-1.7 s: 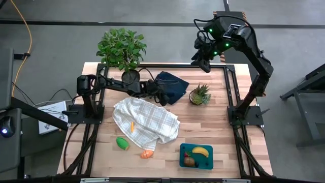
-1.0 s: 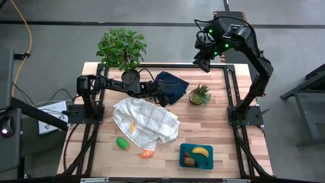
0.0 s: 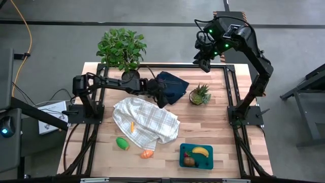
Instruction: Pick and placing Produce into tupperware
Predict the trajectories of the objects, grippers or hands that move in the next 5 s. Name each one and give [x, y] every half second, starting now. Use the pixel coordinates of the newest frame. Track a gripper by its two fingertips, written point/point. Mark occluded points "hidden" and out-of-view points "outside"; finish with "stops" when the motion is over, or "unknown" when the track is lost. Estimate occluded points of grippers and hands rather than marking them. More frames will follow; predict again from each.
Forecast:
robot's left gripper: [163, 94]/[166, 97] [160, 98]/[163, 102] [147, 96]/[150, 99] [133, 96]/[138, 98] [128, 91]/[133, 92] [126, 91]/[131, 91] [130, 83]/[135, 84] [128, 79]/[133, 80] [126, 77]/[131, 78] [129, 75]/[134, 76] [128, 74]/[133, 74]
robot's right gripper: [193, 64]/[194, 60] [193, 63]/[194, 59] [191, 63]/[192, 60] [185, 61]/[186, 57] [177, 78]/[177, 74] [175, 83]/[175, 80] [175, 85]/[175, 81] stops

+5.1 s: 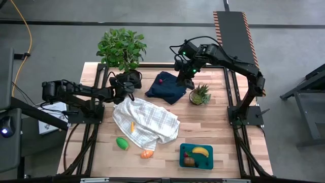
leafy potted plant: [123, 55] [123, 55] [123, 55] [124, 55] [123, 56] [122, 56] [121, 55] [118, 53] [114, 51] [111, 50] [110, 50]
robot's left gripper: [127, 73]/[132, 74] [126, 70]/[131, 71] [129, 68]/[134, 68] [132, 68]/[134, 69] [133, 68]/[133, 68] [131, 68]/[132, 68] [129, 68]/[130, 68] [126, 66]/[126, 66] [122, 65]/[122, 65] [118, 64]/[118, 64] [118, 64]/[118, 64]

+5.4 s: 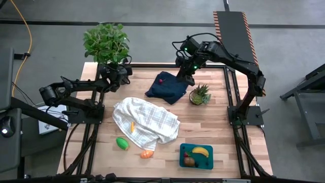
leafy potted plant: [109, 50] [107, 52] [103, 53] [102, 55] [101, 55] [101, 55] [101, 55] [102, 56] [103, 57] [104, 58] [105, 58]
robot's left gripper: [117, 64]/[118, 64] [114, 66]/[114, 66] [111, 67]/[111, 67] [110, 69]/[111, 69] [112, 69]/[113, 69] [111, 69]/[114, 69] [111, 70]/[117, 69] [113, 71]/[119, 71] [111, 72]/[117, 72] [115, 76]/[121, 76] [113, 78]/[119, 78]

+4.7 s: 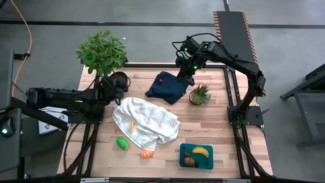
robot's left gripper: [113, 77]/[119, 78] [114, 78]/[120, 79] [125, 87]/[130, 89] [141, 100]/[144, 102] [149, 97]/[154, 101] [153, 90]/[159, 92] [155, 86]/[160, 89] [157, 83]/[161, 84] [161, 82]/[165, 84] [163, 82]/[167, 83] [170, 81]/[174, 82]
robot's right gripper: [177, 83]/[176, 80] [177, 83]/[176, 80] [177, 83]/[176, 80] [180, 84]/[180, 80] [184, 79]/[183, 75] [185, 79]/[185, 75] [186, 79]/[185, 76] [187, 78]/[186, 75] [187, 79]/[186, 75] [189, 78]/[188, 74] [189, 78]/[188, 74]

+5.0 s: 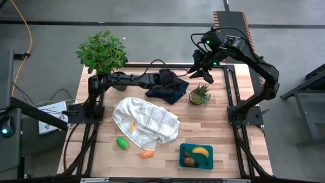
robot's left gripper: [170, 81]/[174, 82] [176, 84]/[179, 86] [168, 84]/[172, 86] [161, 81]/[164, 82] [159, 78]/[162, 79] [160, 82]/[163, 83] stops

